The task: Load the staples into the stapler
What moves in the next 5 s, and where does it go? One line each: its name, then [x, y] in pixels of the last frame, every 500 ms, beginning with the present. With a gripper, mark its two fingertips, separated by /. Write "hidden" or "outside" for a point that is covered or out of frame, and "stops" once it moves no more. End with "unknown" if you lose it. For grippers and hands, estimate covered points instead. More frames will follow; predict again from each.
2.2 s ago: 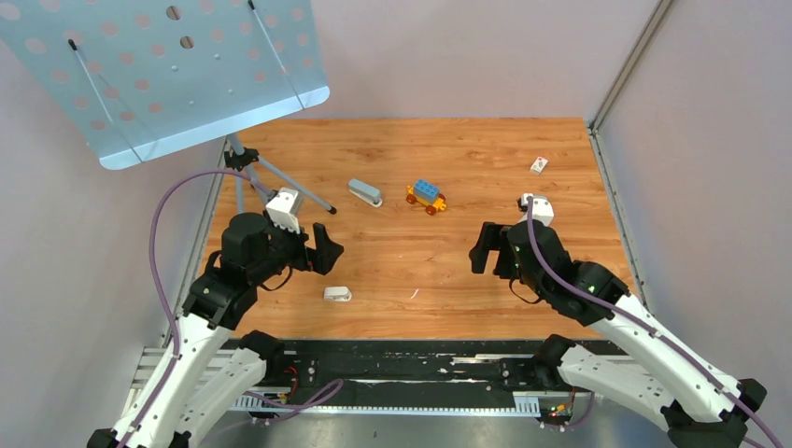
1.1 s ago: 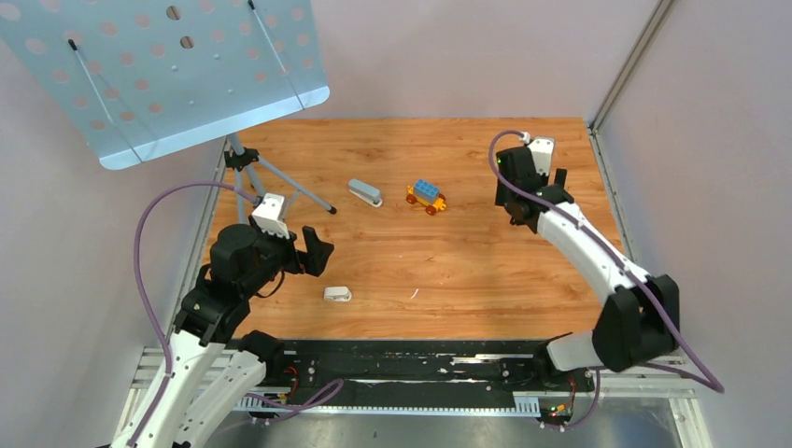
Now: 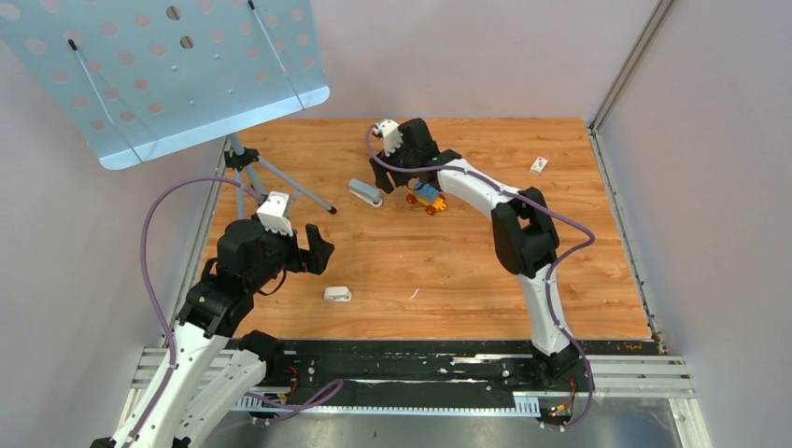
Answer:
light blue stapler: [365, 192] [365, 192] [368, 195] [375, 200] [403, 213] [415, 236] [415, 243] stops
robot's left gripper: [298, 237]/[333, 245] [297, 237]/[332, 245] [294, 237]/[329, 244] [290, 237]/[327, 243] [314, 238]/[341, 242] [365, 244]/[380, 244] [402, 254]/[413, 255] [409, 255]/[419, 254] stops
robot's right gripper: [377, 186]/[392, 172] [361, 198]/[372, 185] [367, 198]/[373, 191] [374, 202]/[380, 196] [404, 212]/[412, 207] [421, 238]/[428, 237] [422, 243]/[429, 243] [421, 244]/[429, 244] [423, 246]/[431, 246] [422, 251]/[438, 248] [419, 263]/[432, 260]

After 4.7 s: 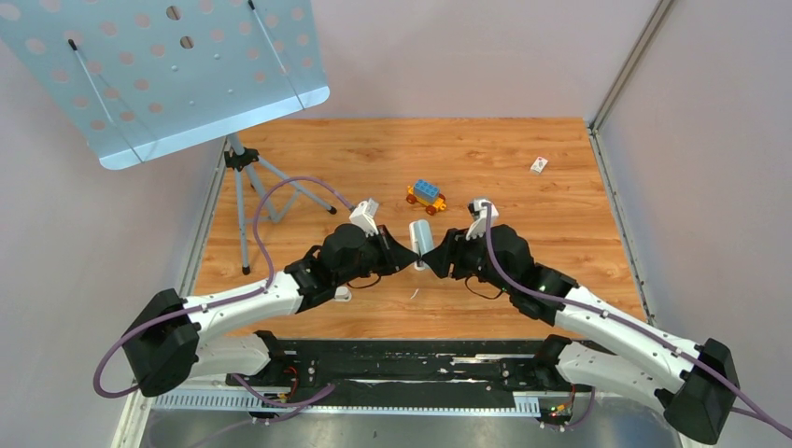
light blue stapler: [421, 243] [417, 244] [417, 245] [424, 250] [424, 248] [422, 240] [422, 233] [423, 230] [426, 230] [448, 240] [476, 255]
robot's left gripper: [417, 255]/[417, 255] [412, 255]/[413, 255] [400, 254]/[400, 254] [401, 261]/[402, 261] [401, 256]/[402, 256] [404, 260]/[405, 260] [410, 253]/[411, 253] [412, 253]/[412, 253] [408, 253]/[414, 254] [365, 261]/[396, 252] [321, 282]/[348, 257]
robot's right gripper: [423, 256]/[438, 253] [420, 264]/[428, 262] [431, 259]/[440, 255] [443, 257]/[451, 253] [447, 249]/[454, 245] [441, 241]/[459, 232] [429, 239]/[445, 232] [410, 241]/[427, 236] [413, 237]/[418, 235] [447, 242]/[453, 241] [472, 259]/[478, 259]

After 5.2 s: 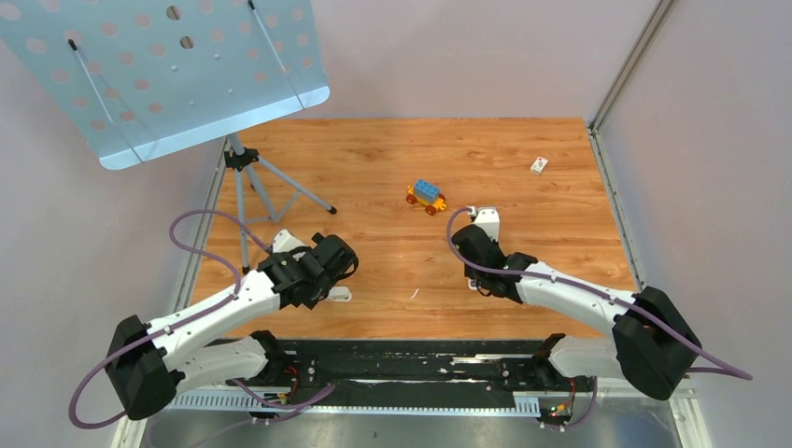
small white stapler: [337, 293] [337, 293] [337, 294] [338, 295] [341, 294] [352, 283] [371, 270] [380, 267] stops
robot's left gripper: [318, 288]/[342, 260] [321, 300]/[337, 270] [326, 307]/[337, 277] [332, 311]/[342, 285] [342, 296]/[343, 293] [353, 279]/[354, 276] [371, 277]/[373, 274] [379, 275]/[382, 272] stops
robot's right gripper: [472, 260]/[478, 260] [474, 267]/[480, 267] [471, 264]/[483, 264] [472, 255]/[486, 256] [469, 258]/[483, 259] [440, 260]/[456, 258] [399, 279]/[415, 273] [389, 281]/[403, 274] [388, 281]/[398, 276] [389, 278]/[394, 275] [395, 278]/[395, 278]

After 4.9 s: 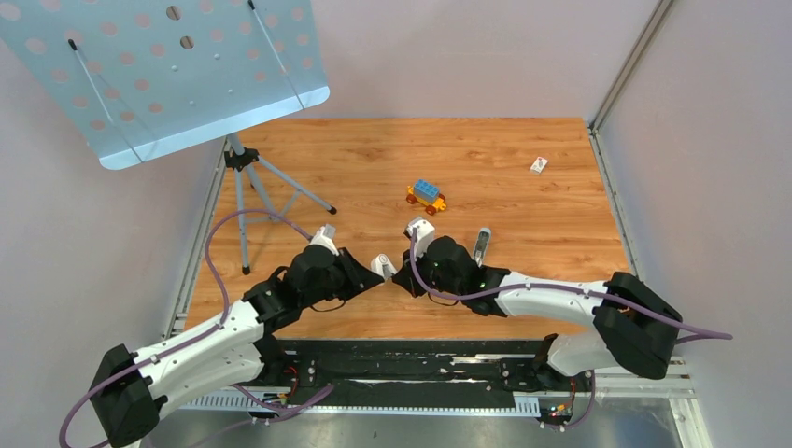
small white stapler: [384, 266] [389, 272] [381, 286] [383, 281] [382, 263] [380, 257] [379, 251] [375, 251] [375, 247] stops
robot's left gripper: [377, 279]/[380, 277] [369, 273]/[373, 272] [361, 253]/[361, 253] [349, 252]/[373, 247] [361, 270]/[383, 263] [372, 259]/[388, 251] [378, 251]/[384, 248] [371, 247]/[379, 246] [371, 241]/[379, 242] [375, 244]/[383, 245] [370, 230]/[396, 236]
robot's right gripper: [394, 278]/[394, 278] [399, 288]/[399, 288] [400, 301]/[400, 301] [398, 300]/[398, 300] [392, 285]/[392, 285] [388, 278]/[388, 278] [386, 276]/[387, 275] [390, 274]/[412, 270] [437, 260]/[470, 258] [458, 264]/[493, 264] [467, 258]/[504, 259]

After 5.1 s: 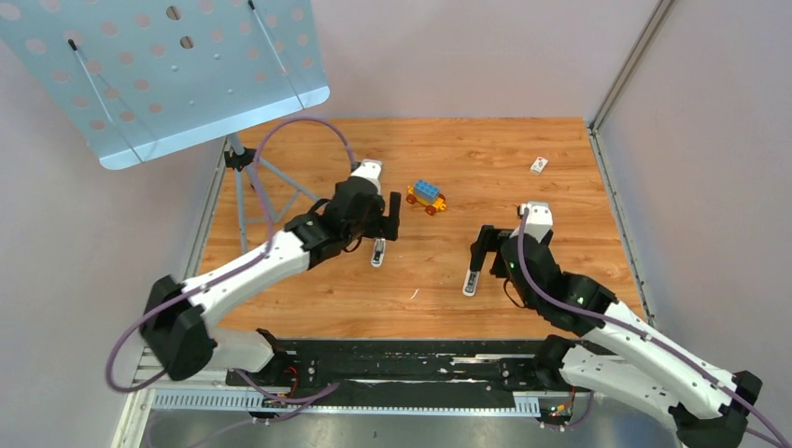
small white staple box: [538, 165] hidden hidden hidden [538, 165] [538, 165] [535, 164] [512, 163] hidden hidden hidden
robot's left gripper: [362, 214]/[397, 221] [342, 241]/[376, 255] [335, 249]/[367, 265] [330, 247]/[364, 263] [328, 246]/[362, 261] [326, 245]/[361, 260] [325, 246]/[360, 260] [335, 263]/[368, 270] [331, 267]/[361, 264] [331, 278]/[358, 269] [339, 289]/[361, 280]
robot's right gripper: [473, 245]/[512, 247] [514, 201]/[551, 207] [518, 168]/[545, 179] [524, 166]/[544, 176] [530, 164]/[545, 172] [533, 165]/[543, 169] [533, 162]/[543, 165] [522, 159]/[532, 161] [459, 202]/[469, 198] [414, 278]/[419, 268] [404, 310]/[406, 298]

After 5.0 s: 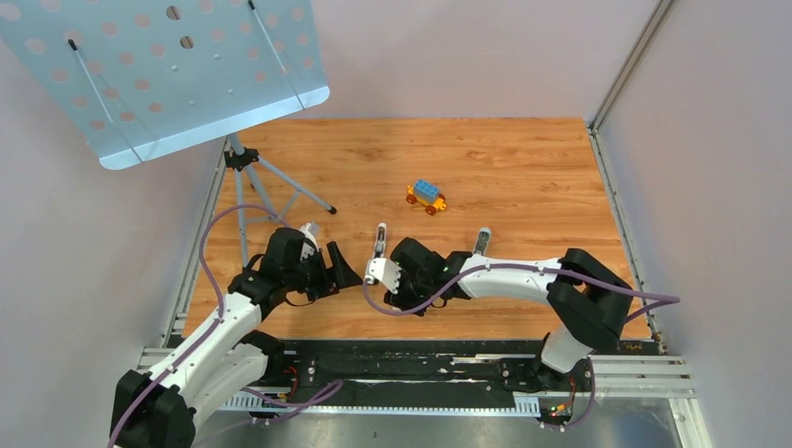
robot's left gripper: [339, 289]/[361, 280] [349, 291]/[366, 287] [366, 261]/[381, 270] [386, 265]/[391, 293] [403, 287]/[399, 314] [406, 296]/[401, 319] [409, 296]/[406, 314] stops
robot's right gripper: [403, 312]/[406, 299] [403, 300]/[412, 282] [423, 292]/[437, 288] [435, 294]/[448, 294] [432, 296]/[444, 297] [430, 296]/[441, 298] [428, 301]/[438, 303] [420, 300]/[429, 302] [414, 300]/[422, 302] stops

